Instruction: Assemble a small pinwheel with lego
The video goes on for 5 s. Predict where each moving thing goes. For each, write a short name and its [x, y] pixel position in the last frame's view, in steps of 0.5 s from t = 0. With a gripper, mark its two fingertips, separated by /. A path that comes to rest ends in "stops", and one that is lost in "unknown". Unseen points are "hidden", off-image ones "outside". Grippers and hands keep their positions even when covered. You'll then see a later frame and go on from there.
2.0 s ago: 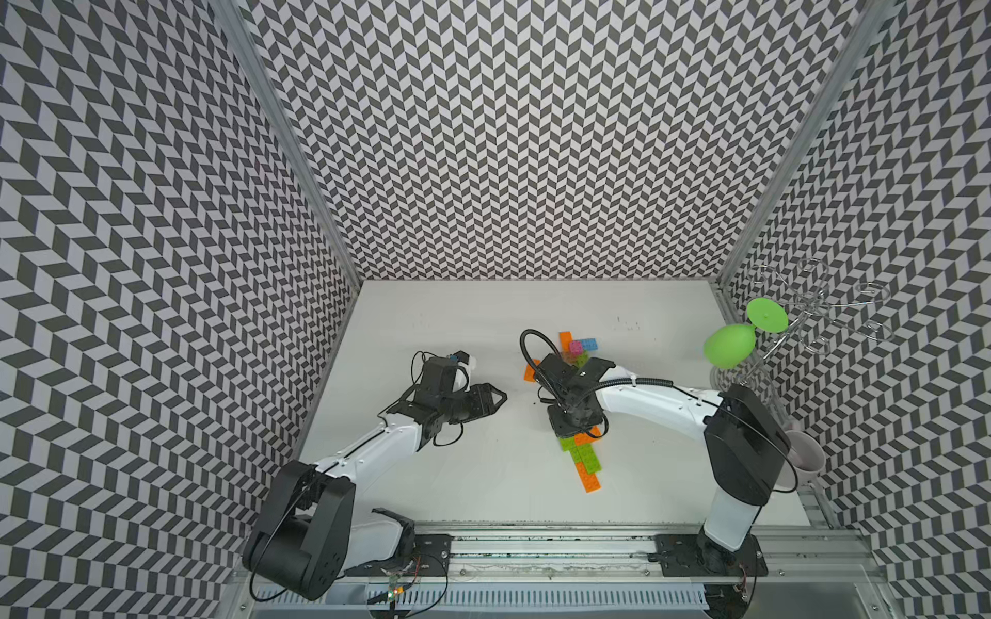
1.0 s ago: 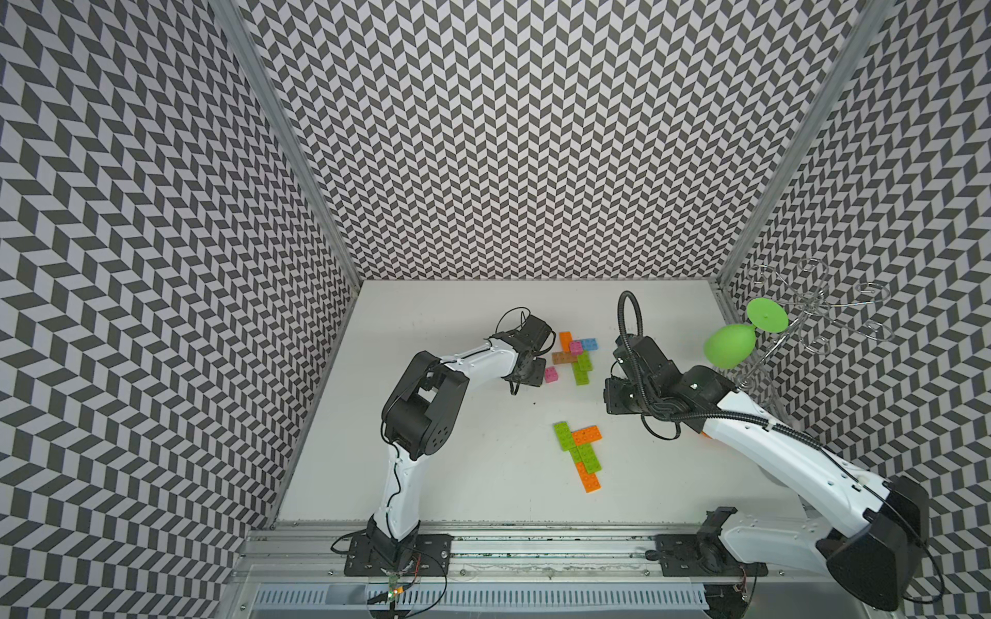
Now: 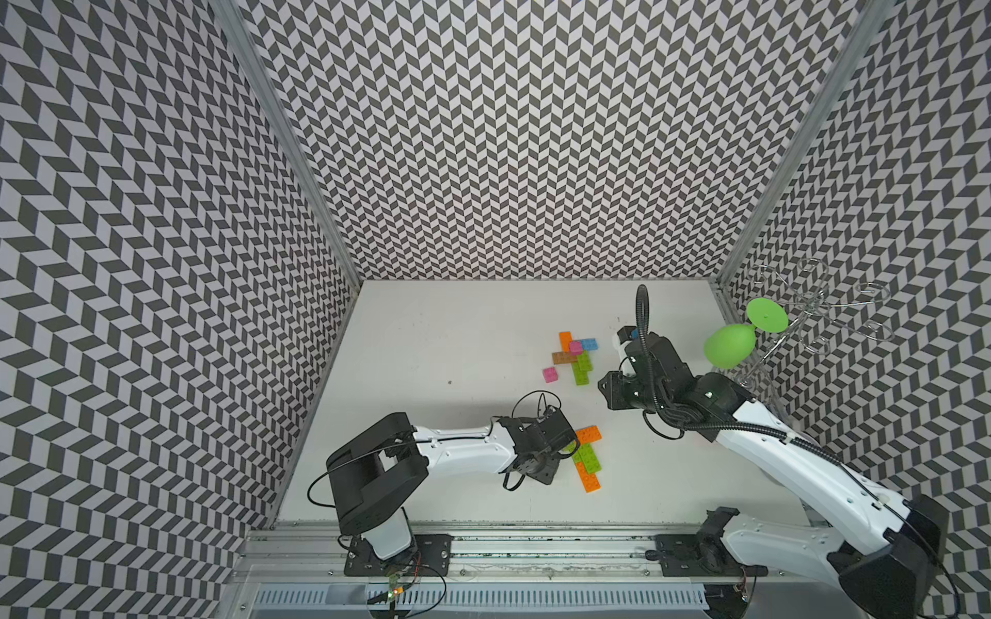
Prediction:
orange lego brick: hidden [534, 453] [534, 453] [534, 453] [534, 453] [533, 452] [533, 452] [535, 454] [540, 460] [546, 466] [556, 464]
left gripper: [554, 466]/[543, 474] [529, 457]/[522, 470] [506, 407]/[504, 414] [485, 382]/[483, 387] [485, 387]/[484, 392] [486, 390]/[486, 395] [486, 390]/[486, 395] [487, 390]/[487, 395] [490, 391]/[489, 396] [493, 392]/[491, 397] [499, 398]/[497, 402]
right gripper: [599, 382]/[604, 396] [593, 378]/[597, 390] [554, 429]/[559, 443] [539, 448]/[540, 461] [534, 445]/[532, 460] [533, 444]/[531, 460] [532, 444]/[530, 460] [533, 447]/[533, 462] [539, 452]/[542, 467] [544, 458]/[550, 472] [555, 458]/[561, 472]

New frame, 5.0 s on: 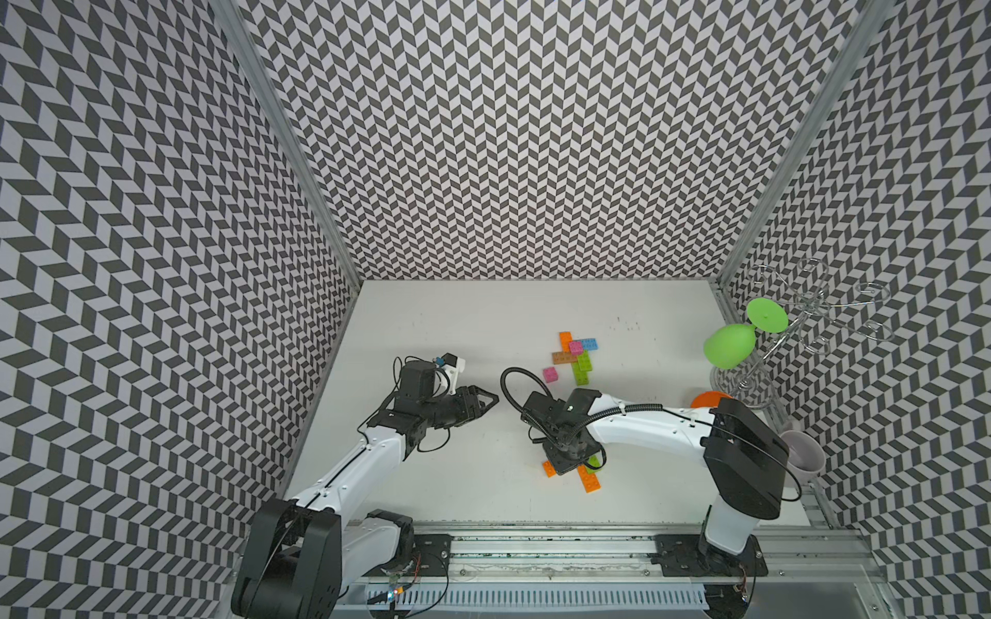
left gripper: [499, 398]/[497, 402] [500, 398]/[499, 402] [500, 398]/[499, 402] [500, 398]/[499, 402] [500, 398]/[499, 402] [500, 398]/[499, 402] [500, 398]/[499, 402] [500, 398]/[499, 402] [500, 398]/[499, 402] [504, 362]/[503, 367] [495, 332]/[493, 337]
right gripper: [554, 458]/[561, 472] [561, 452]/[567, 466] [563, 450]/[569, 464] [565, 449]/[571, 463] [565, 449]/[571, 463] [565, 449]/[573, 463] [565, 447]/[582, 450] [564, 444]/[581, 449] [561, 441]/[578, 446] [548, 391]/[564, 392] [544, 374]/[559, 372]

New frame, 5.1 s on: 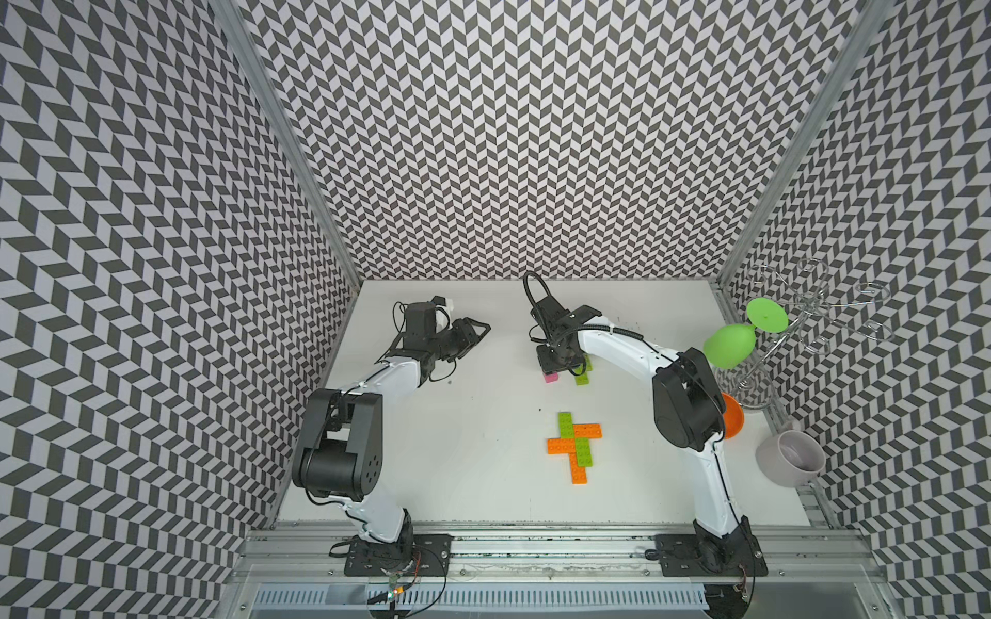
left gripper: [491, 325]/[489, 330] [486, 323]/[485, 328] [486, 323]/[485, 328] [486, 323]/[485, 328] [509, 346]/[508, 350] [527, 379]/[527, 384] [533, 410]/[533, 416] [536, 423]/[536, 429] stops
right gripper: [543, 373]/[559, 370] [542, 379]/[559, 376] [542, 379]/[558, 376] [542, 379]/[557, 376] [561, 392]/[576, 389] [570, 412]/[586, 410] [565, 432]/[582, 431] stops

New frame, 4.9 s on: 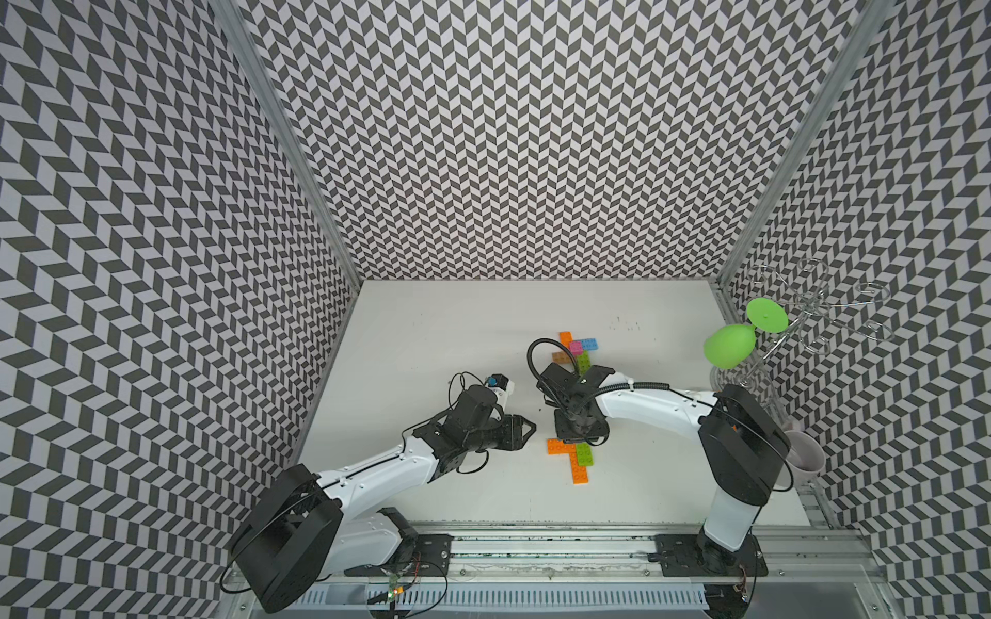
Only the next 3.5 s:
left gripper: [536, 424]/[536, 429] [536, 424]/[536, 429] [536, 424]/[536, 429] [532, 420]/[532, 425] [521, 401]/[521, 407] [482, 355]/[482, 362] [422, 353]/[442, 354] [387, 378]/[432, 373]
right gripper: [564, 438]/[581, 438] [562, 438]/[581, 438] [559, 435]/[581, 435] [558, 434]/[580, 434] [561, 430]/[580, 431] [574, 385]/[585, 393] [614, 335]/[613, 356] [638, 351]/[638, 370]

